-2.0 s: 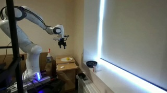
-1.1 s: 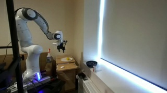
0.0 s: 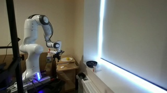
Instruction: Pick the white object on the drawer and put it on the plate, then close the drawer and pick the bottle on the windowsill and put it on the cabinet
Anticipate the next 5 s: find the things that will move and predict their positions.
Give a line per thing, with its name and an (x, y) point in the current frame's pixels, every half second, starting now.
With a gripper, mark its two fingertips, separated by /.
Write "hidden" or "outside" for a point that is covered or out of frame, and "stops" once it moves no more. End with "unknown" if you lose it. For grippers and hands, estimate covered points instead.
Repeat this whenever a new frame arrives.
small white block: (62, 67) (62, 67) (62, 67) (62, 67) (62, 67) (62, 67) (62, 67) (63, 64) (63, 61) (64, 59) (64, 58)
gripper: (58, 62)/(54, 61) (59, 63)/(55, 62) (60, 65)/(58, 64) (61, 66)/(59, 65) (62, 68)/(61, 67) (62, 68)/(61, 67) (62, 68)/(61, 67) (63, 64)/(62, 63) (63, 62)/(62, 62) (64, 59)/(63, 58) (64, 57)/(63, 56)

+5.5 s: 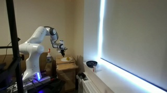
small white block: (64, 56) (63, 57) (63, 59) (64, 60) stops
gripper: (64, 57)/(63, 56) (63, 58)/(62, 57) (63, 59)/(62, 58) (63, 60)/(63, 59) (64, 60)/(63, 58) (67, 57)/(65, 56) (67, 62)/(66, 61) (65, 73)/(66, 71) (65, 74)/(67, 72) (65, 71)/(66, 70) (66, 69)/(66, 67)

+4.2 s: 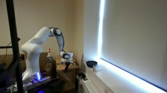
gripper: (66, 72)/(67, 71) (65, 71)/(66, 69) (66, 68)/(66, 66) (68, 67)/(67, 67) (69, 62)/(67, 62) (69, 58)/(68, 58) (69, 57)/(69, 56) (75, 61)/(77, 60) (77, 61)/(80, 60) (81, 61)/(86, 59) (85, 62)/(91, 61)

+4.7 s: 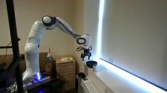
small white bottle with red label: (95, 68) (95, 68) (95, 68) (95, 68) (95, 68) (92, 67) (89, 64) (84, 62) (77, 59) (70, 57) (62, 55)
gripper: (84, 61)/(89, 60) (85, 62)/(91, 61) (88, 62)/(95, 61) (89, 63)/(95, 63) (91, 66)/(97, 65) (92, 67)/(97, 66) (91, 67)/(95, 66) (83, 61)/(86, 60) (77, 59)/(80, 58) (69, 56)/(71, 55) (63, 53)/(65, 52)

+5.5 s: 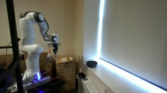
small white bottle with red label: (55, 56) (56, 57) (56, 58) (56, 58) (57, 59) (57, 59) (58, 59) stops
gripper: (55, 54)/(57, 53) (55, 54)/(56, 53) (56, 56)/(57, 54) (56, 56)/(57, 55) (56, 57)/(57, 56) (57, 58)/(58, 56) (58, 57)/(59, 56) (58, 58)/(59, 57) (58, 59)/(59, 58) (58, 59)/(60, 57) (58, 56)/(61, 54)

